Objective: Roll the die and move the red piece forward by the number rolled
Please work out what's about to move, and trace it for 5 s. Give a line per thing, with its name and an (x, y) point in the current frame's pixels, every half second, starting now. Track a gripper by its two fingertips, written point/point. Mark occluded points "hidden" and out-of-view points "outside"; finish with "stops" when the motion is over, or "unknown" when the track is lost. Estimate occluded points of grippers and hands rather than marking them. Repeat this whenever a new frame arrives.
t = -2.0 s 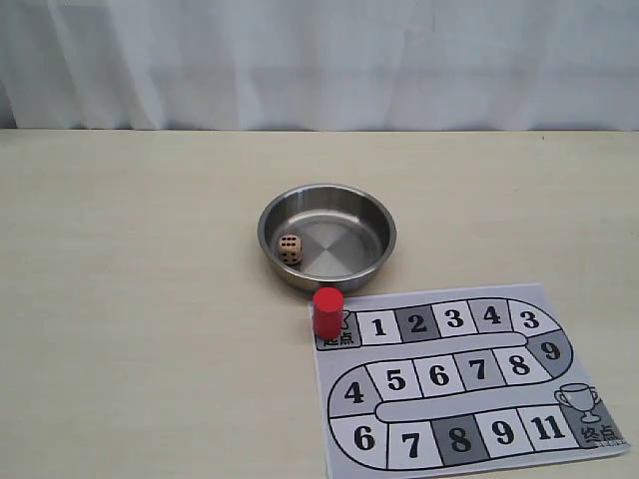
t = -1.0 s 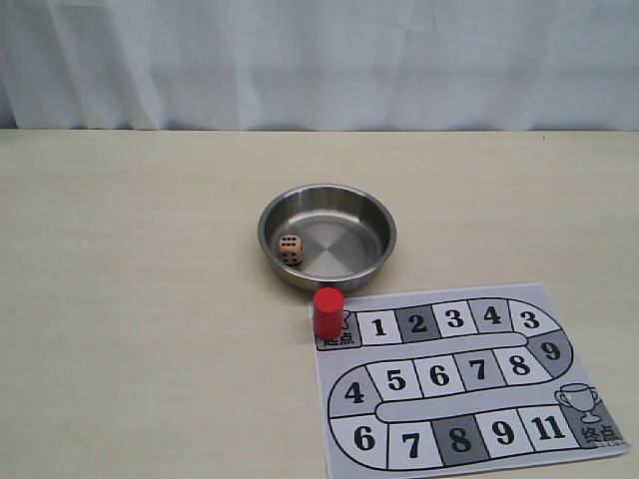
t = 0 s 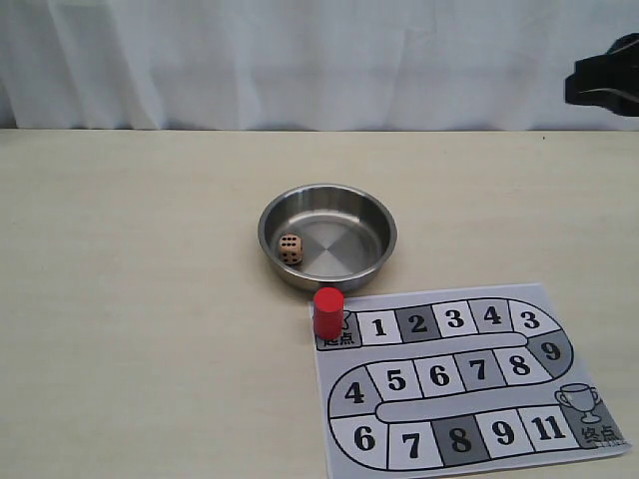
wooden die: (290, 249) (290, 249) (290, 249) (290, 249) (290, 249) (290, 249) (290, 249) (290, 249) (306, 224) (321, 199) (337, 174)
robot's right gripper: (568, 88)/(600, 86) (441, 120)/(476, 114) (362, 137)/(388, 131) (326, 188)/(337, 172) (297, 221)/(300, 195) (289, 244)/(293, 209) (290, 257)/(294, 223) (291, 263)/(294, 229) (289, 266)/(292, 232) (289, 265)/(292, 245) (333, 185)/(349, 176)

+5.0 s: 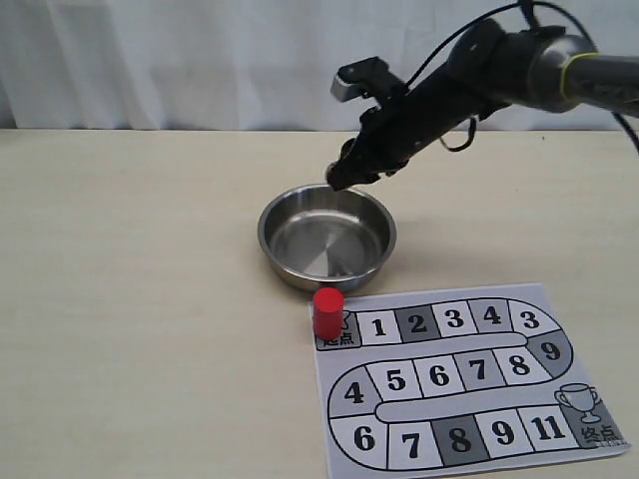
wooden die: (337, 174) (494, 215) (622, 258) (491, 303) (462, 424) (466, 477) stops
robot's right gripper: (333, 185)/(349, 176) (493, 208)/(517, 206) (604, 262)/(635, 256) (482, 272)/(529, 263) (512, 278)/(581, 265) (535, 285)/(561, 281) (555, 307)/(557, 306) (541, 423)/(543, 419) (524, 477)/(526, 474) outside outside

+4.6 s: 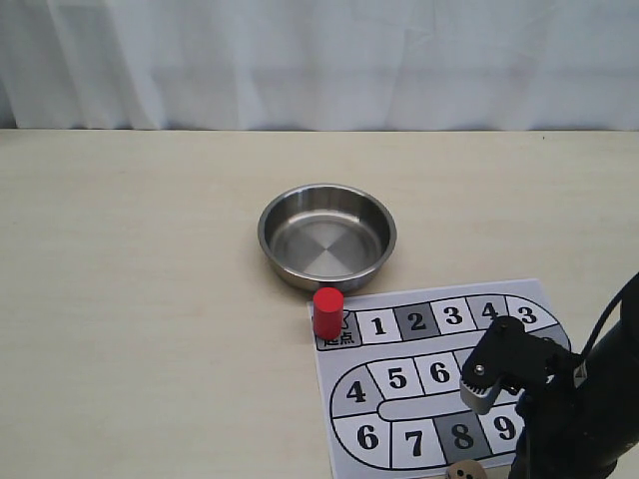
red cylindrical game piece: (327, 312) (327, 312) (327, 312) (327, 312) (327, 312) (327, 312) (328, 312) (339, 309) (381, 297) (383, 309) (382, 308)
robot's right gripper: outside outside (486, 394)/(489, 390) (375, 320)/(417, 300) (335, 315)/(379, 297) (293, 317)/(350, 297) (300, 309)/(354, 301) (312, 306)/(347, 299) (357, 294)/(391, 279) (358, 311)/(391, 300) (354, 314)/(386, 303)

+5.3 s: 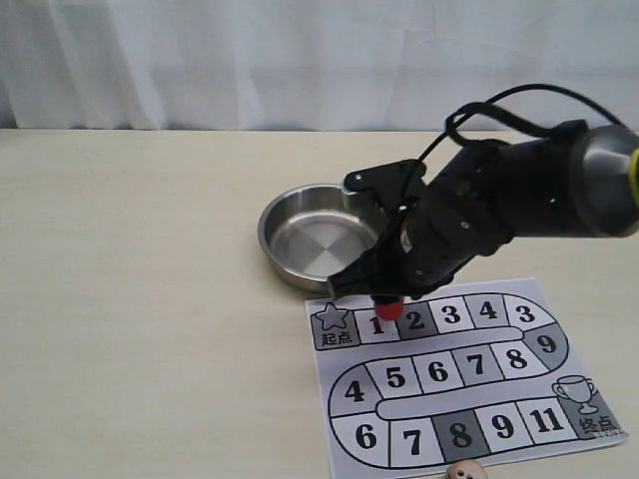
red cylindrical game piece: (390, 296) (411, 305) (431, 306) (450, 306) (458, 306) stops
robot's right gripper: (370, 293)/(403, 283) (397, 300)/(430, 290) (415, 285)/(448, 277) (440, 303)/(474, 298) (433, 296)/(484, 290) (488, 261)/(513, 259) (583, 269)/(587, 269) (622, 218)/(627, 218) outside stops

